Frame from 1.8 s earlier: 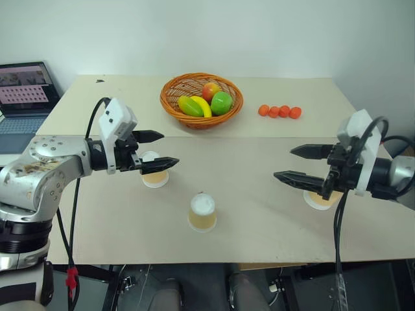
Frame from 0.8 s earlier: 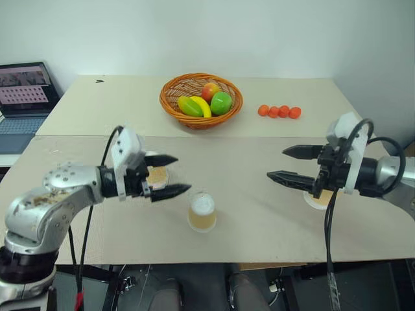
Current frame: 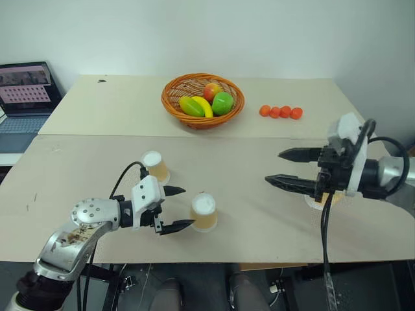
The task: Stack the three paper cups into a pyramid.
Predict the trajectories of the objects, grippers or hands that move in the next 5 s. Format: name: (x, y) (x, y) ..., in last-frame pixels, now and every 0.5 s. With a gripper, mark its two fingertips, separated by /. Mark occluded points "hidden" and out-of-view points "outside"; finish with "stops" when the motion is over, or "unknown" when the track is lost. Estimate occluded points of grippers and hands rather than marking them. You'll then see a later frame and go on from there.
tan paper cup: (203, 213) (205, 211) (208, 209) (211, 199) (220, 189) (234, 183) stops
left gripper: (186, 190)/(195, 220) (197, 190)/(206, 219) (209, 184)/(218, 213) (218, 175)/(226, 198) (229, 167)/(237, 186) (243, 162)/(251, 181) (243, 161)/(254, 184) (231, 108)/(247, 138) (140, 70)/(172, 92) (128, 144)/(158, 157) (143, 157)/(169, 168)
right gripper: (278, 155)/(265, 178) (280, 161)/(268, 186) (284, 163)/(272, 188) (288, 163)/(274, 187) (289, 163)/(274, 187) (289, 162)/(273, 186) (290, 161)/(273, 185) (290, 159)/(273, 183) (288, 155)/(273, 180) (278, 153)/(267, 178) (283, 152)/(271, 177)

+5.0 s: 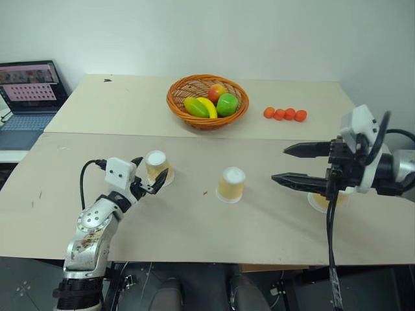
tan paper cup: (160, 168) (161, 168) (163, 167) (163, 167) (173, 159) (188, 169) (204, 185) stops
left gripper: (143, 157)/(169, 168) (150, 151)/(174, 161) (155, 144)/(179, 154) (157, 144)/(181, 153) (171, 136)/(188, 145) (191, 148)/(204, 161) (213, 165)/(221, 183) (216, 166)/(225, 185) (217, 161)/(228, 184) (217, 127)/(230, 153) (219, 117)/(232, 144)
right gripper: (283, 152)/(271, 177) (289, 151)/(276, 176) (294, 149)/(279, 174) (294, 147)/(279, 173) (294, 147)/(279, 172) (296, 150)/(279, 175) (298, 154)/(279, 178) (305, 153)/(286, 178) (307, 153)/(288, 178) (320, 158)/(299, 180) (359, 184)/(330, 194)

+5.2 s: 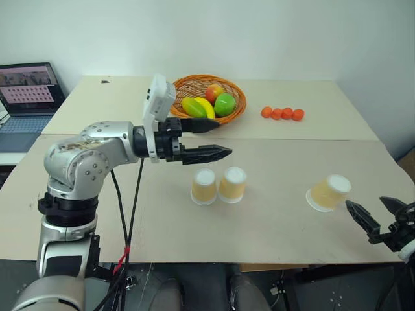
tan paper cup: (328, 193) (325, 190) (326, 188) (324, 187) (324, 187) (326, 186) (287, 173) (249, 160) (223, 154) (219, 162) (219, 166)
left gripper: (220, 124)/(233, 151) (223, 123)/(235, 149) (219, 120)/(232, 147) (218, 121)/(232, 148) (218, 121)/(232, 148) (219, 121)/(233, 148) (205, 130)/(220, 155) (192, 138)/(206, 161) (185, 143)/(200, 165) (187, 143)/(202, 166) (189, 143)/(203, 167)
right gripper: (379, 198)/(346, 201) (363, 197)/(332, 199) (354, 185)/(325, 189) (346, 179)/(316, 183) (342, 174)/(314, 179) (341, 172)/(318, 177) (299, 154)/(278, 166) (257, 136)/(238, 155) (230, 128)/(212, 151) (224, 138)/(207, 159) (217, 141)/(201, 164)

